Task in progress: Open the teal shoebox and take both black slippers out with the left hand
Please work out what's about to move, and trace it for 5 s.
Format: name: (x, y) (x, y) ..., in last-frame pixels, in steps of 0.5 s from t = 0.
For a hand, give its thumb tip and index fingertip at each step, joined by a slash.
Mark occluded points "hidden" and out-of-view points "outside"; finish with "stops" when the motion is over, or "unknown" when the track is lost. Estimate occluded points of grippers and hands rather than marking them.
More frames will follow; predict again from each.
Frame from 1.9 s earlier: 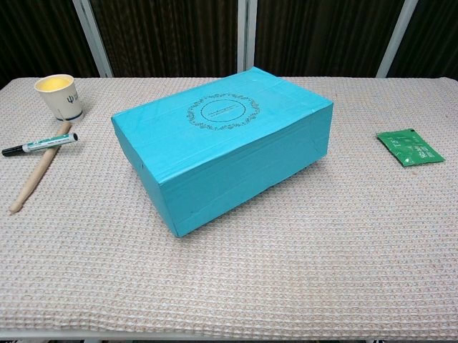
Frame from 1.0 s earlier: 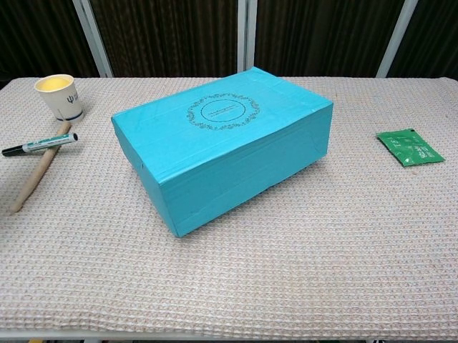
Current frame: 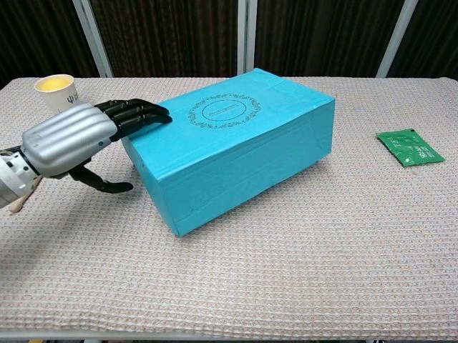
teal shoebox: (225, 146) (227, 146) (230, 144) (230, 139) (226, 121) (223, 121) (222, 126) (222, 134) stops
left robot hand: (133, 186)/(172, 120) (138, 174)/(171, 116) (142, 157)/(168, 114) (139, 139)/(155, 98) (129, 116)/(132, 74) (115, 86)/(121, 69) (92, 58)/(104, 60) (77, 47)/(95, 39) (133, 82)/(156, 46) (178, 118)/(198, 81) (194, 126)/(212, 86)

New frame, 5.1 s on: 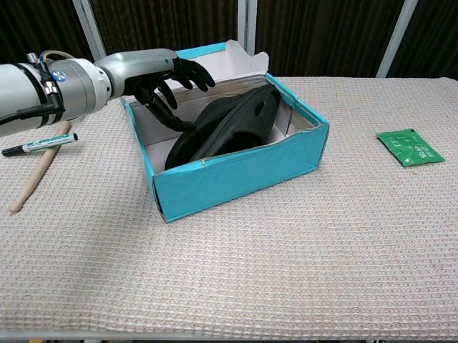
black slipper: (209, 133) (206, 131) (204, 134) (202, 135) (200, 136) (196, 132) (177, 79) (68, 18) (11, 93) (37, 158) (47, 187)
black slipper: (237, 131) (235, 131) (235, 133) (236, 134) (237, 135) (230, 137) stops
left robot hand: (196, 126)/(214, 86) (197, 130)/(214, 90) (195, 141)/(213, 105) (195, 144)/(214, 111) (198, 135)/(215, 106) (189, 121)/(200, 103) (172, 55)/(179, 37) outside outside (25, 99)/(30, 46) (40, 91)/(48, 28)

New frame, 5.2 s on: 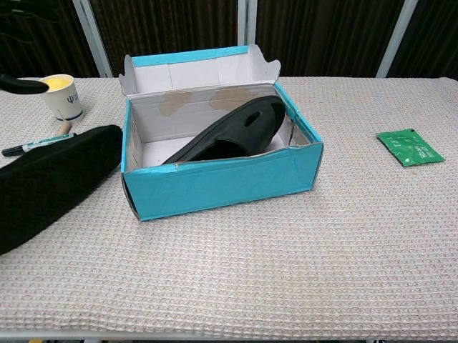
black slipper: (228, 138) (228, 138) (228, 138) (222, 138) (200, 94) (136, 43) (37, 69) (14, 114) (23, 131) stops
white marker with black cap: (40, 145) (40, 145) (40, 145) hidden hidden (40, 145) (40, 145) (42, 145) (50, 143) (72, 135) (83, 128)
left robot hand: (49, 87)/(57, 18) (165, 121)/(193, 58) (213, 147)/(239, 90) (210, 152)/(233, 104) (181, 99)/(199, 63) (107, 38)/(124, 6) (11, 39)/(29, 11) outside outside outside outside

